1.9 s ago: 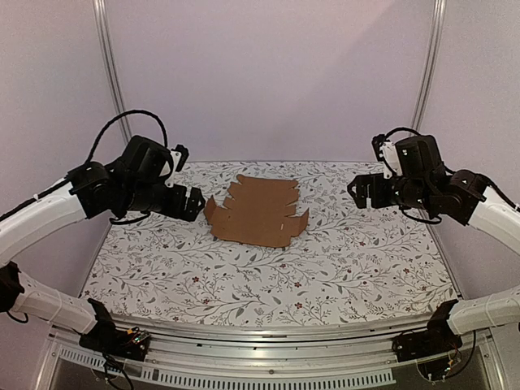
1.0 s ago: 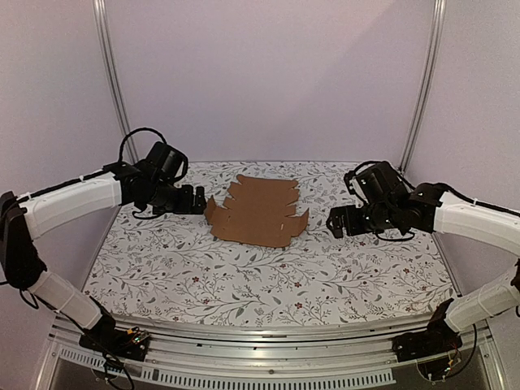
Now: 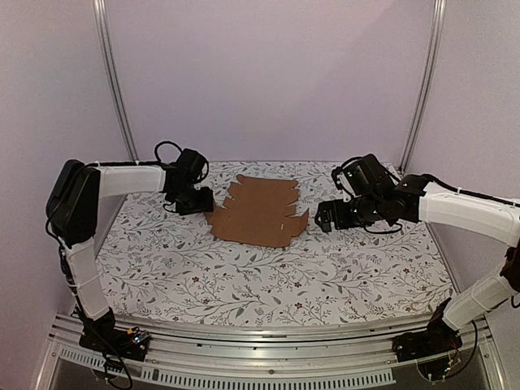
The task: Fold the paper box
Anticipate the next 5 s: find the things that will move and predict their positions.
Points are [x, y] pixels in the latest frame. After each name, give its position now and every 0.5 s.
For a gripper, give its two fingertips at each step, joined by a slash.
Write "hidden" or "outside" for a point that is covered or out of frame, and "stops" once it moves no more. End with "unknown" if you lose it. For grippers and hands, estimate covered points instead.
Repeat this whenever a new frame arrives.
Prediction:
brown cardboard box blank: [258, 211] [255, 205] [271, 216] [292, 237] [311, 259] [321, 264] [325, 266] [318, 273] [314, 278] [316, 247] [308, 227]
robot's left gripper: [194, 210]/[211, 208] [205, 214]/[206, 214] [219, 208]/[220, 209] [242, 216]/[242, 217] [261, 221]/[261, 221] [267, 224]/[267, 224] [269, 227]/[269, 228] [270, 225]/[271, 227] [249, 193]/[268, 221] [227, 190]/[247, 200] [219, 196]/[232, 206]
robot's right gripper: [316, 220]/[347, 216] [319, 219]/[350, 214] [319, 219]/[348, 210] [323, 228]/[340, 201] [317, 234]/[327, 201] [299, 222]/[304, 193] [289, 223]/[291, 204] [288, 216]/[288, 214] [290, 214]/[290, 214] [312, 182]/[312, 182] [334, 146]/[334, 146]

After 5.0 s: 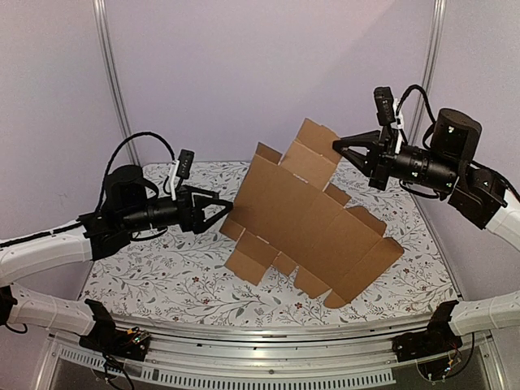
brown cardboard box blank: [307, 225] [304, 217] [301, 210] [298, 203] [285, 199] [274, 208] [259, 217] [255, 230] [252, 243] [251, 249] [252, 250]
robot's left gripper: [218, 196]/[232, 205] [220, 199]/[227, 210] [214, 195]/[216, 202] [214, 199]/[214, 199] [215, 204]/[215, 204] [211, 204]/[211, 205] [204, 203]/[204, 204] [211, 208]/[212, 208] [211, 215]/[211, 216] stops
robot's right gripper: [334, 145]/[334, 145] [337, 127]/[337, 127] [349, 118]/[349, 118] [356, 122]/[356, 121] [348, 173]/[359, 156] [354, 168]/[369, 135] [334, 167]/[341, 128] [305, 183]/[306, 142] [286, 194]/[285, 164] [278, 205]/[277, 181] [272, 211]/[271, 196]

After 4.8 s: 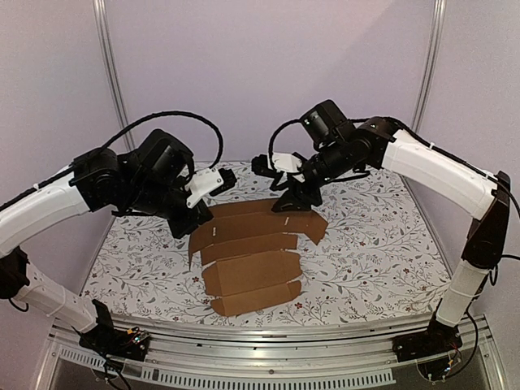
brown cardboard box blank: [252, 250] [251, 250] [261, 253] [266, 257] [270, 261] [270, 266] [267, 268] [264, 267] [264, 267] [264, 267] [260, 266]
robot's left gripper: [210, 218]/[210, 218] [210, 218]/[211, 219] [194, 190]/[214, 215] [177, 206]/[206, 224] [177, 222]/[206, 234] [194, 221]/[218, 227] [219, 208]/[221, 208] [229, 217]/[230, 217] [239, 223]/[239, 223] [241, 223]/[242, 223] [248, 227]/[249, 227]
robot's right gripper: [274, 211]/[272, 191] [272, 207]/[272, 206] [283, 216]/[283, 216] [290, 215]/[290, 215] [297, 227]/[297, 227] [296, 235]/[296, 235] [292, 235]/[292, 235] [291, 234]/[291, 234] [288, 234]/[288, 234] stops

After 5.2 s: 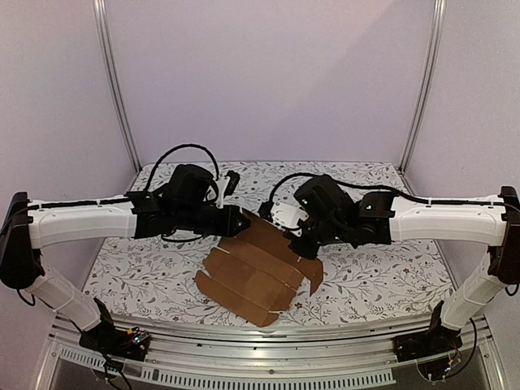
brown cardboard box blank: [258, 266] [258, 265] [264, 257] [267, 249] [264, 243] [261, 251] [255, 254] [254, 263] [259, 251] stops
robot's left gripper: [249, 224]/[250, 224] [246, 219]/[247, 219] [218, 214]/[221, 214] [193, 220]/[196, 221] [192, 230]/[195, 231] [194, 228]/[195, 230] [203, 240]/[203, 242] [207, 241]/[207, 243] [203, 243]/[202, 245] [191, 236]/[191, 238] [191, 232]/[191, 233]
robot's right gripper: [284, 236]/[284, 236] [284, 233]/[284, 233] [294, 226]/[294, 226] [305, 219]/[306, 219] [315, 218]/[315, 218] [321, 224]/[321, 224] [320, 221]/[320, 221] [317, 222]/[317, 221] [317, 224]/[317, 224] [320, 223]/[320, 223] [321, 224]/[321, 223]

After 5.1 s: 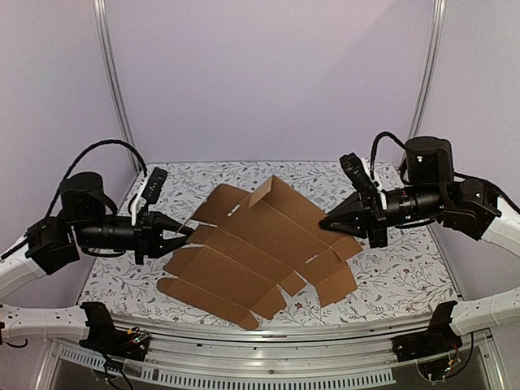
brown cardboard box blank: [258, 250] [258, 249] [261, 245] [265, 238] [266, 232] [271, 245] [279, 262] [281, 273] [272, 269] [269, 274] [269, 284]
robot's left gripper: [196, 236]/[197, 237] [200, 236]/[199, 238] [208, 238]/[208, 239] [217, 228]/[217, 229] [222, 222]/[222, 223] [209, 218]/[210, 218] [191, 217]/[193, 218] [198, 226]/[200, 227] [203, 237]/[205, 238] [212, 238]/[213, 238] [215, 250]/[217, 250]
robot's right gripper: [321, 223]/[321, 223] [320, 220]/[320, 220] [320, 219]/[320, 219] [315, 224]/[315, 224] [313, 228]/[313, 228] [321, 225]/[321, 225] [319, 233]/[319, 233] [305, 233]/[305, 233] [291, 226]/[291, 226] [283, 235]/[283, 235] [282, 242]/[282, 242]

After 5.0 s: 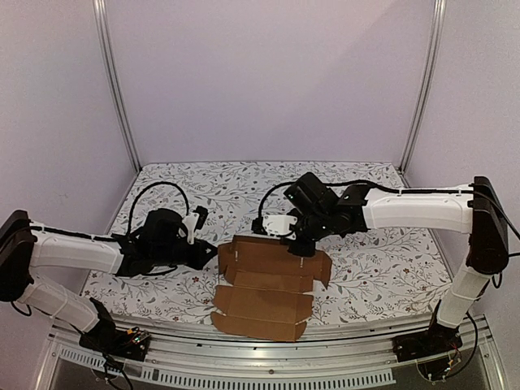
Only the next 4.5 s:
brown cardboard box blank: [269, 284] [267, 293] [267, 300] [264, 294] [263, 287] [263, 286] [263, 290] [262, 291] stops
robot's left gripper: [216, 250]/[217, 251] [219, 260]/[221, 260] [217, 264]/[218, 264] [212, 263]/[214, 263] [209, 266]/[211, 267] [209, 269]/[211, 270] [214, 265]/[216, 265] [214, 263]/[219, 265] [210, 256]/[212, 257] [213, 248]/[213, 248]
robot's right gripper: [282, 243]/[282, 243] [282, 249]/[282, 248] [281, 257]/[281, 257] [279, 252]/[279, 252] [279, 246]/[279, 246] [278, 251]/[278, 251] [280, 256]/[280, 256] [279, 257]/[279, 257] [278, 258]/[278, 258] [276, 261]/[276, 260]

